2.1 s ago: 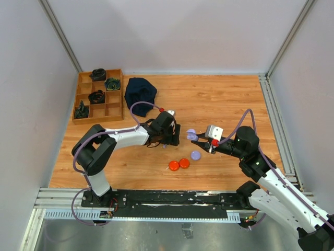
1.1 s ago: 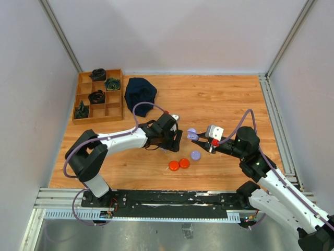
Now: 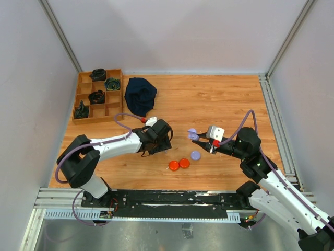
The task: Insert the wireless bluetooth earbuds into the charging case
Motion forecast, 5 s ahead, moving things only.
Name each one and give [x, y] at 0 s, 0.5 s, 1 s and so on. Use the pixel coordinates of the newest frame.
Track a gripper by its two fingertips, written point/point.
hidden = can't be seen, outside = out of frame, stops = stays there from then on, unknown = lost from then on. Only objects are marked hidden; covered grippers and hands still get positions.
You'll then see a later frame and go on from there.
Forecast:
purple charging case: [193, 134] [193, 134] [193, 134] [193, 134] [193, 134] [191, 132] [188, 128] [187, 125] stops
robot's left gripper: [158, 150]/[169, 147] [160, 150]/[167, 148] [161, 149]/[166, 148] [163, 149]/[166, 148] [161, 147]/[163, 146] [162, 128]/[165, 128] [168, 121]/[171, 121] [176, 120]/[178, 120] [182, 121]/[184, 121] [182, 121]/[184, 120] [182, 124]/[184, 123]
robot's right gripper: [192, 140]/[194, 135] [193, 140]/[194, 135] [193, 140]/[194, 135] [193, 140]/[194, 135] [192, 140]/[194, 136] [190, 137]/[191, 133] [187, 132]/[188, 128] [185, 129]/[187, 125] stops

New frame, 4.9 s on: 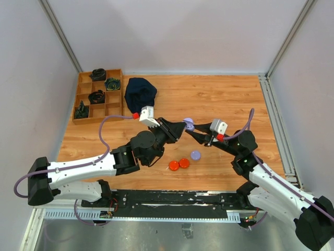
purple charging case: [188, 124] [188, 124] [189, 124] [190, 123] [190, 123] [190, 123] [192, 123] [195, 125] [198, 128] stops
purple earbud: hidden hidden hidden hidden hidden hidden [190, 124] [193, 126] [195, 129] stops
robot's left gripper: [182, 123]/[185, 122] [181, 122]/[183, 122] [181, 119]/[183, 119] [182, 119]/[184, 119] [184, 120]/[186, 120] [184, 121]/[187, 120] [180, 122]/[188, 120] [163, 128]/[173, 125] [137, 134]/[147, 129] [137, 135]/[148, 130] [142, 137]/[153, 134]
robot's right gripper: [186, 129]/[188, 125] [186, 129]/[188, 125] [187, 129]/[189, 125] [187, 128]/[189, 124] [187, 128]/[190, 124] [187, 128]/[190, 124] [188, 128]/[190, 124] [193, 130]/[196, 126] [195, 133]/[198, 129] stops

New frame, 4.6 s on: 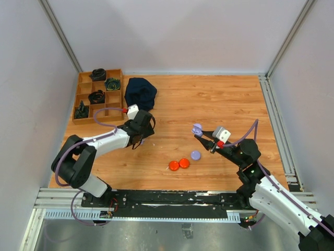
purple earbud: [142, 142] hidden hidden hidden [137, 148] stops
robot's left gripper: [139, 134]/[150, 130] [144, 137]/[153, 134] [143, 142]/[152, 140] [138, 148]/[147, 145] [133, 145]/[142, 143] [133, 145]/[139, 145] [135, 146]/[139, 145] [135, 145]/[140, 145] [136, 146]/[140, 146] [136, 146]/[140, 146] [136, 149]/[139, 148]

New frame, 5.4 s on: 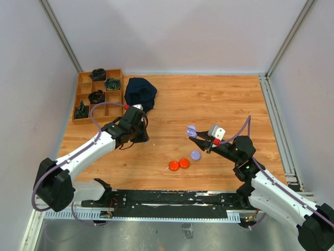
purple charging case: [192, 131] [189, 129] [188, 126] stops
purple earbud: [189, 132] [187, 130] [186, 128] hidden hidden hidden hidden hidden hidden hidden [187, 124]
purple earbud: [147, 142] [165, 137] [173, 134] hidden hidden hidden hidden hidden [190, 126] stops
robot's left gripper: [145, 139]/[148, 138] [164, 131]/[166, 130] [174, 125]/[176, 125] [182, 122]/[184, 122] [183, 120]/[186, 120] [185, 120]/[187, 120] [185, 121]/[188, 120] [185, 122]/[187, 122] [185, 124]/[188, 123] [186, 125]/[190, 125] [187, 126]/[191, 126]
robot's right gripper: [189, 137]/[191, 133] [187, 134]/[189, 130] [185, 130]/[188, 127] stops

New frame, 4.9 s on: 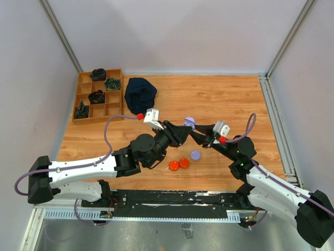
purple charging case: [189, 124] [189, 124] [188, 124] [185, 127] [180, 130] [179, 135] [179, 138] [189, 139] [200, 141] [203, 149] [205, 153]
purple earbud: [187, 124] [186, 124] [186, 124] [183, 127] [178, 131] hidden hidden hidden hidden hidden hidden
purple earbud: [191, 126] [190, 126] [190, 126] [186, 129] [182, 132] hidden hidden hidden hidden hidden hidden
robot's left gripper: [187, 126]/[191, 126] [187, 128]/[192, 128] [189, 129]/[195, 130] [172, 121]/[184, 122] [166, 118]/[177, 121] [175, 130]/[182, 133] [178, 133]/[182, 137] [173, 131]/[179, 136] [141, 128]/[155, 128] [125, 134]/[141, 132] [122, 136]/[139, 133]
robot's right gripper: [186, 128]/[188, 124] [186, 129]/[188, 125] [185, 129]/[188, 125] [184, 131]/[187, 127] [178, 136]/[180, 132] [176, 143]/[176, 139] [176, 143]/[177, 139] [180, 141]/[181, 138] [198, 144]/[200, 143] [204, 154]/[206, 154] [199, 155]/[209, 155]

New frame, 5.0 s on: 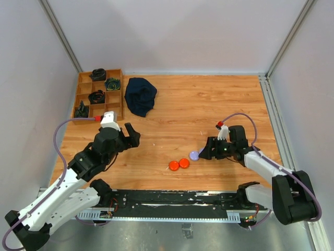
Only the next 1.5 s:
robot's left gripper: [122, 136]/[139, 133] [117, 137]/[134, 133] [110, 140]/[124, 137] [108, 140]/[122, 138]
robot's right gripper: [199, 155]/[209, 155] [209, 148]/[225, 147] [227, 144]/[246, 141] [233, 145]/[254, 143]

